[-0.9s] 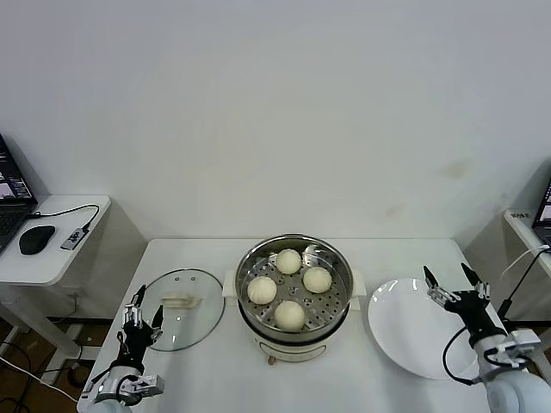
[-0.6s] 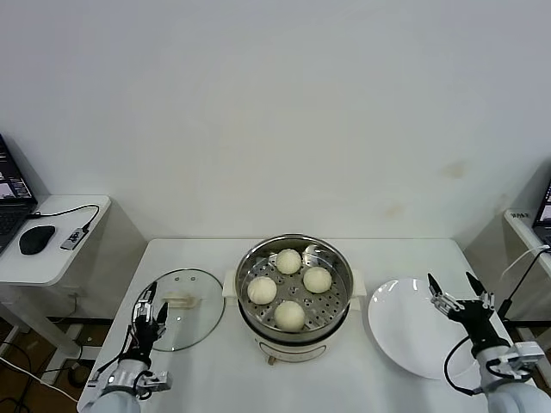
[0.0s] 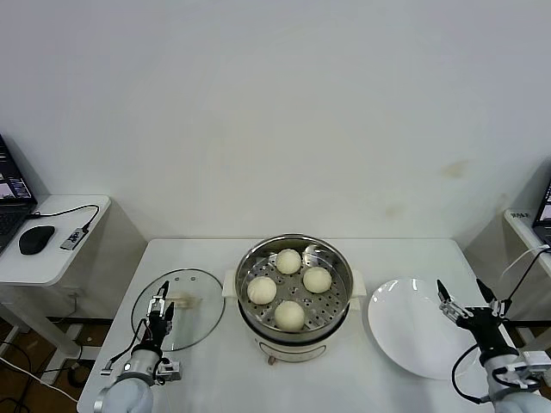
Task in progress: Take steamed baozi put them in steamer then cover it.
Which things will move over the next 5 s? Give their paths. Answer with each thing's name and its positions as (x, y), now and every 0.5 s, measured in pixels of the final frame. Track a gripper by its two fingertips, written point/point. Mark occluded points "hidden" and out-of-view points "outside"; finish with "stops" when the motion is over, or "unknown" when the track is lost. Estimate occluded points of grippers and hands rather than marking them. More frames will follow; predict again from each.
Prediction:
glass lid with cream handle: (179, 309) (179, 309) (179, 309) (179, 309) (177, 309) (174, 310) (166, 308) (161, 302) (158, 293) (165, 284) (207, 274)
robot's left gripper: (170, 281)/(176, 302) (169, 276)/(174, 298) (167, 272)/(173, 293) (167, 269)/(175, 290) (164, 272)/(171, 289) (168, 281)/(170, 285) (159, 280)/(161, 282) (135, 283)/(136, 285) (125, 268)/(126, 270) (145, 252)/(147, 254) (190, 241)/(191, 244)
robot's right gripper: (477, 282)/(440, 281) (479, 284)/(443, 283) (480, 286)/(444, 284) (479, 288)/(443, 287) (477, 287)/(441, 287) (478, 287)/(441, 287) (476, 284)/(439, 283) (470, 279)/(434, 279) (468, 281)/(431, 280) (465, 284)/(427, 284) (468, 289)/(430, 288)

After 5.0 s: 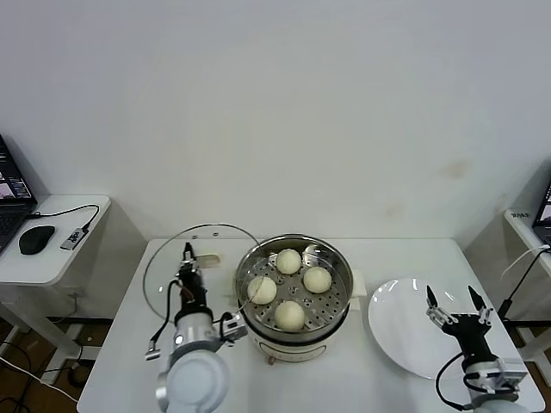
glass lid with cream handle: (204, 274) (247, 271) (273, 274) (299, 277) (297, 280) stops
robot's left gripper: (187, 242)/(188, 244) (233, 237)/(234, 239) (280, 239)/(281, 241) (293, 242)/(294, 244) (291, 245)/(291, 247) (290, 248)/(290, 250) (290, 249)/(290, 251) (294, 247)/(295, 258) (298, 250)/(302, 276) (266, 246)/(278, 273) (184, 263)/(218, 282)
robot's right gripper: (468, 289)/(429, 288) (472, 291)/(434, 288) (475, 293)/(437, 290) (475, 293)/(437, 290) (474, 294)/(435, 290) (473, 294)/(435, 290) (473, 294)/(435, 291) (473, 294)/(435, 290) (473, 294)/(435, 290) (462, 292)/(425, 290) (432, 309)/(397, 311)

